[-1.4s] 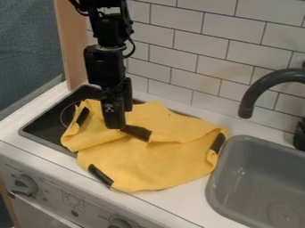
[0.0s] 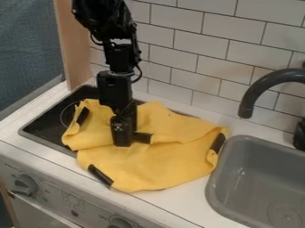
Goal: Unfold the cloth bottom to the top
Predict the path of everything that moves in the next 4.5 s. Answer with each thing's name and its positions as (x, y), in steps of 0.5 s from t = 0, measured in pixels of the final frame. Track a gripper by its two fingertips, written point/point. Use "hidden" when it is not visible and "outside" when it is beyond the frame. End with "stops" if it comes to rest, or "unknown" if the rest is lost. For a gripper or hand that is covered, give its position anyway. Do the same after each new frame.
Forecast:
yellow cloth: (145, 145) (146, 145) (146, 145) (146, 141) (145, 136) (146, 135) (146, 136) stops
black robot gripper: (123, 145)/(133, 129) (125, 141)/(133, 130) (128, 136)/(133, 131) (135, 116)/(140, 112) (145, 85)/(150, 81) (141, 86)/(145, 82) (137, 88)/(142, 85) (135, 94)/(139, 90) (134, 99)/(142, 86) (131, 91)/(143, 71)

